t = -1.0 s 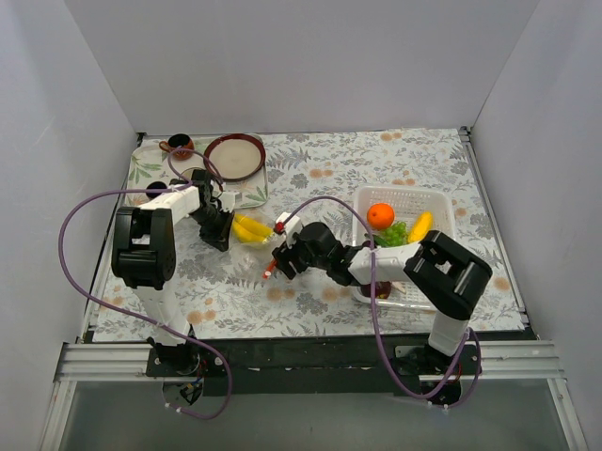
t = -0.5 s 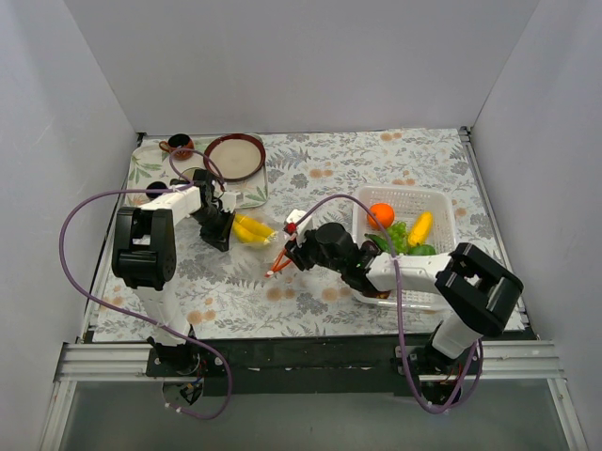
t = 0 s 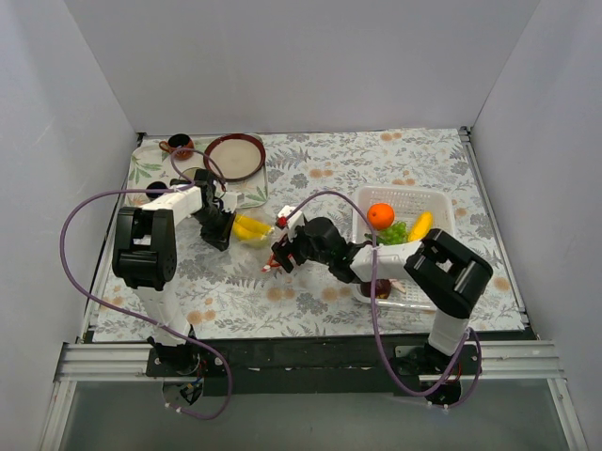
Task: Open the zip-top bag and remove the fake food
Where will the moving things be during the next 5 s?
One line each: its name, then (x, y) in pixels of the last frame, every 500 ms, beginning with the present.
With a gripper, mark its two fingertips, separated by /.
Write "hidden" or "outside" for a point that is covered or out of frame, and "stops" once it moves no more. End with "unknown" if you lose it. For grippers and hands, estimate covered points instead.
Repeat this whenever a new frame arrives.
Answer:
yellow fake banana bunch: (252, 228) (251, 229) (250, 230) (252, 232) (254, 232) (255, 232) (255, 232) (252, 230) (250, 230) (250, 232) (264, 237)
robot's right gripper: (272, 256)/(288, 236) (256, 247)/(273, 224) (247, 243)/(257, 227) (265, 243)/(267, 239) (290, 244)/(294, 237) (292, 257)/(296, 250) (298, 259)/(303, 252) (272, 248)/(288, 226) (258, 249)/(272, 226) (255, 245)/(264, 229) (274, 250)/(284, 235)

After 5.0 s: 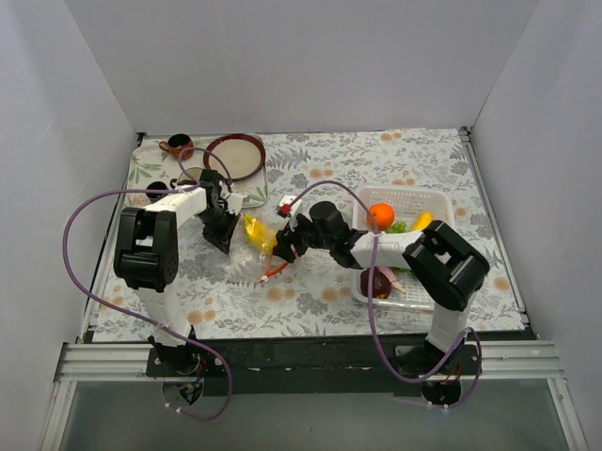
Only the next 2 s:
yellow fake banana bunch: (262, 236) (301, 257) (345, 255) (375, 240) (386, 253)
clear zip-top bag with orange zipper: (255, 247) (264, 251) (265, 248) (277, 244) (298, 240)
robot's left gripper: (227, 254)/(228, 255) (227, 254)/(228, 254) (230, 252)/(231, 252) (234, 251)/(235, 252) (258, 227)/(279, 234)
robot's right gripper: (271, 249)/(281, 234) (308, 275)/(319, 259) (344, 260)/(359, 244) (391, 230)/(404, 225) (376, 227)/(411, 217)

